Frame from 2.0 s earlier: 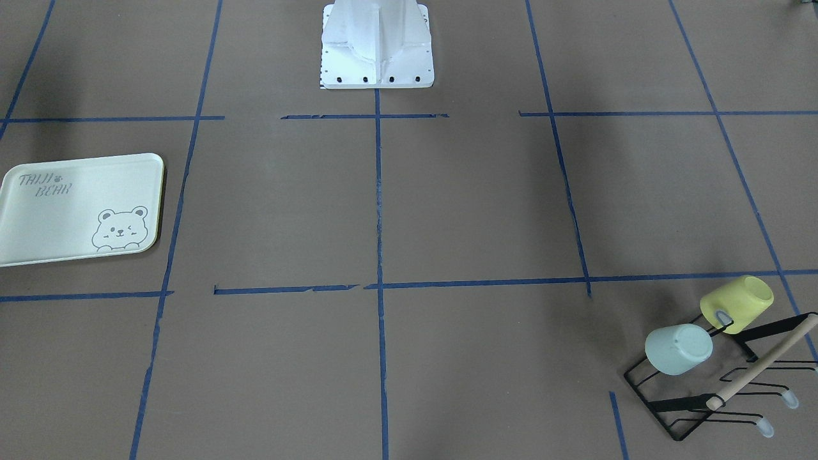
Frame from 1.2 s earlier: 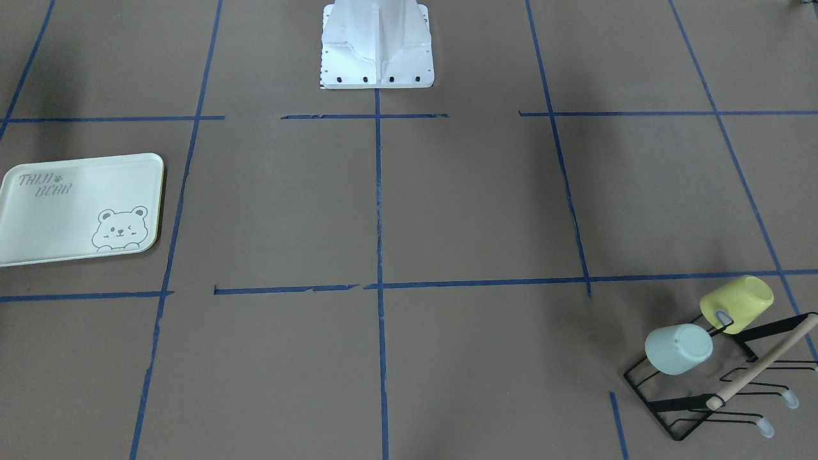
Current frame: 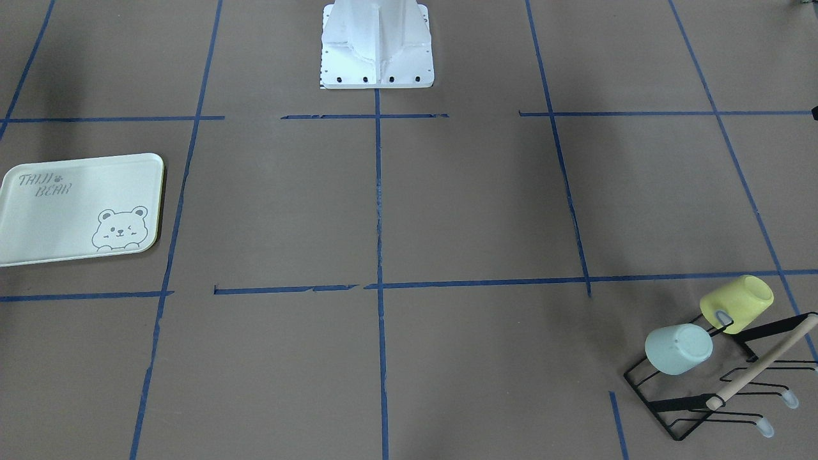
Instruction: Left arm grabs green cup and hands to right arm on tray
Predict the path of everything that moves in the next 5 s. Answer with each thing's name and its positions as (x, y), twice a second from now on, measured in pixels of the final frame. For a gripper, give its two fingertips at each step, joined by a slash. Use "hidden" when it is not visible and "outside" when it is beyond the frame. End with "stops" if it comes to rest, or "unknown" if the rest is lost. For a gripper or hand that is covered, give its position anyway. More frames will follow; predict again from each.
robot's left gripper: outside/(814, 117) (804, 141)/(754, 134) (724, 181)/(667, 176) (703, 239)/(643, 240) (707, 301)/(649, 310) (716, 325)/(662, 337) (723, 336)/(669, 348) (725, 338)/(672, 350) (722, 336)/(670, 348) (717, 335)/(665, 347) (710, 335)/(662, 345)

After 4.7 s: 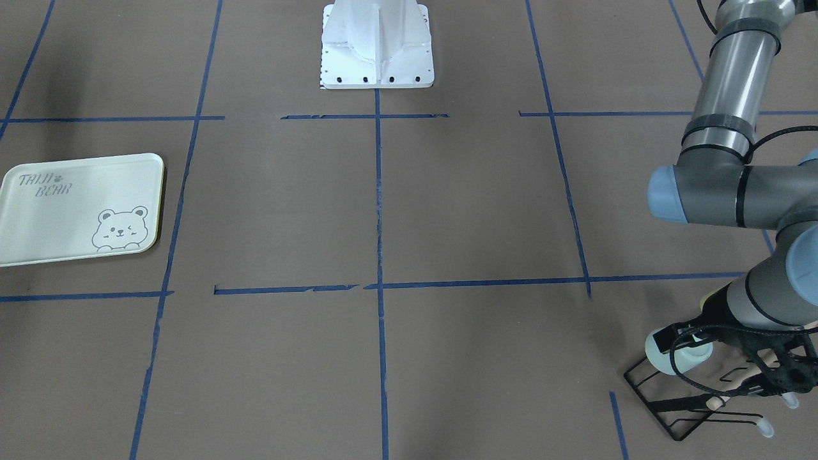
pale green cup: (679, 349) (679, 349) (675, 331) (668, 297) (661, 264) (607, 226) (526, 186) (444, 147) (408, 94) (388, 37) (377, 18)
robot's left gripper: (714, 335)/(663, 346) (707, 336)/(662, 345) (707, 332)/(671, 338) (731, 297)/(693, 303) (720, 258)/(681, 262) (608, 194)/(574, 197) (507, 168)/(477, 164) (446, 137)/(423, 127) (427, 96)/(413, 78) (405, 45)/(401, 24) (394, 23)/(393, 1)
robot's right gripper: outside outside outside outside outside (18, 123)/outside (106, 134)/(62, 157) (194, 103)/(162, 129) (225, 40)/(206, 80) outside/(275, 18) outside

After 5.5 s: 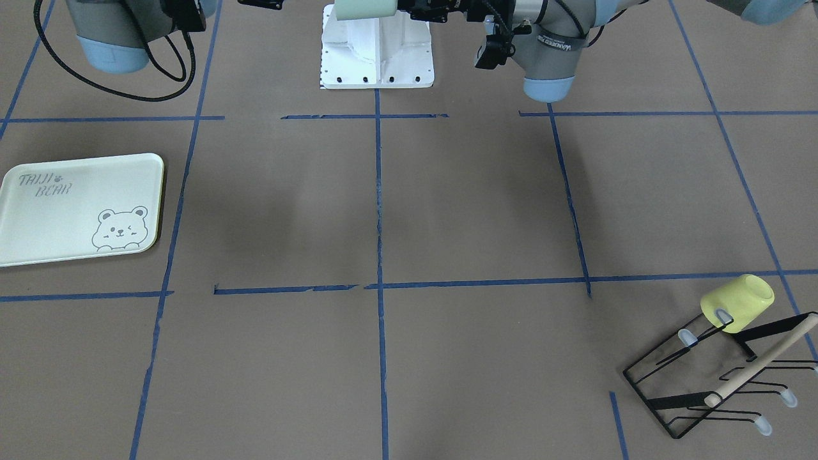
pale green cup: (366, 3) (361, 3) (356, 3) (354, 2) (353, 0) (353, 1) (335, 14) (235, 76) (134, 138) (68, 180) (33, 199)
robot's left gripper: (380, 2)/outside (375, 5)/outside (370, 1)/outside (367, 0)/outside outside (369, 1)/outside (375, 8)/outside (394, 43)/(400, 16) (424, 123)/(412, 103) (477, 176)/(442, 171) (534, 173)/(488, 176)
robot's right gripper: outside outside outside outside outside outside outside (267, 23)/(267, 25) (139, 117)/(139, 118) (49, 186)/(48, 187) (44, 189)/(42, 189)

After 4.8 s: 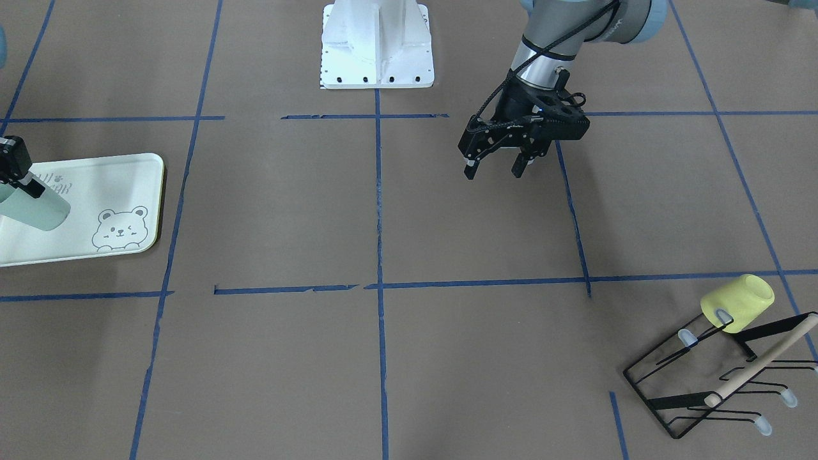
pale green cup: (32, 204) (34, 190) (45, 192) (58, 197) (64, 199) stops
robot's left gripper: (513, 176)/(470, 178) (549, 171)/(501, 175) (551, 170)/(502, 174) (550, 167)/(501, 170) (551, 167)/(502, 170) (568, 169)/(518, 172) (632, 172)/(575, 171) (749, 160)/(689, 150) outside/(808, 148) outside outside
robot's right gripper: (40, 194)/(38, 195) (52, 180)/(50, 180) (59, 193)/(57, 193) (70, 196)/(68, 196) (87, 193)/(62, 196) (73, 162)/(16, 170) (1, 139)/outside outside outside outside outside

